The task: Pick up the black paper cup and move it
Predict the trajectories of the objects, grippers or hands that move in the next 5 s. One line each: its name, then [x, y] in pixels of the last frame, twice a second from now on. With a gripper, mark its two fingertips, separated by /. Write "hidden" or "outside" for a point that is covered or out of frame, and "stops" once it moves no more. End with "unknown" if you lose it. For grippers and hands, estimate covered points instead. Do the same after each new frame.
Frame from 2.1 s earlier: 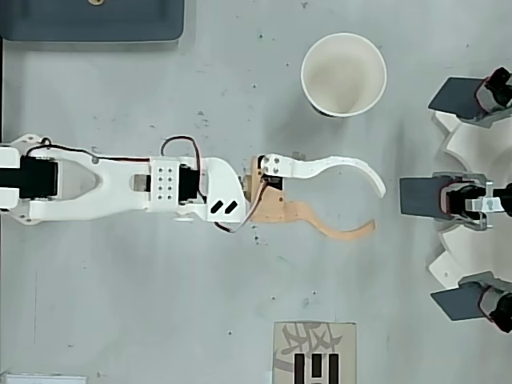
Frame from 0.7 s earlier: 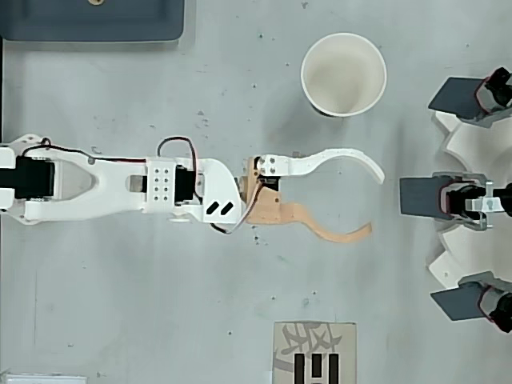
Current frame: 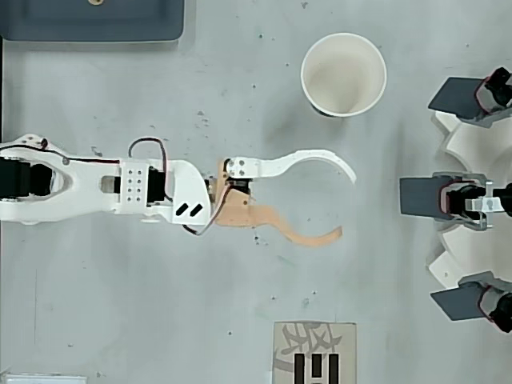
gripper: [321, 201]/[322, 187] [281, 206]/[283, 181] [252, 204]/[255, 158] [240, 185]/[240, 130] [250, 168]/[245, 107] [279, 145]/[270, 82] [303, 128]/[291, 66] [326, 117]/[313, 57] [345, 102]/[330, 42] [349, 95]/[334, 41] [352, 94]/[343, 60]

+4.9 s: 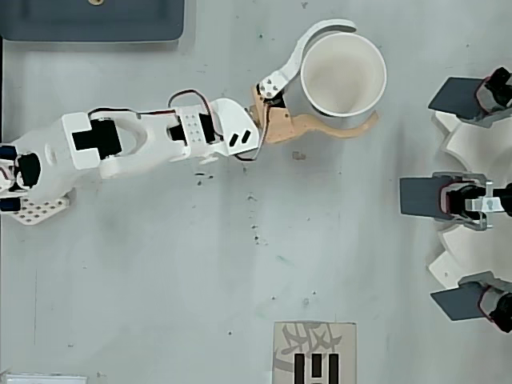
black paper cup with white interior: [342, 76] [345, 85] [336, 90] [313, 99] [286, 112] [259, 125] [249, 151] [278, 182] [321, 187] [336, 192] [348, 196]
gripper: [352, 94]/[342, 57] [352, 95]/[347, 78] [343, 97]/[340, 85] [313, 102]/[310, 91] [284, 115]/[281, 104] [264, 131]/[262, 120] [258, 160]/[257, 150] [282, 186]/[281, 176] [321, 190]/[321, 180] [339, 193]/[339, 184] [348, 199]/[349, 190]

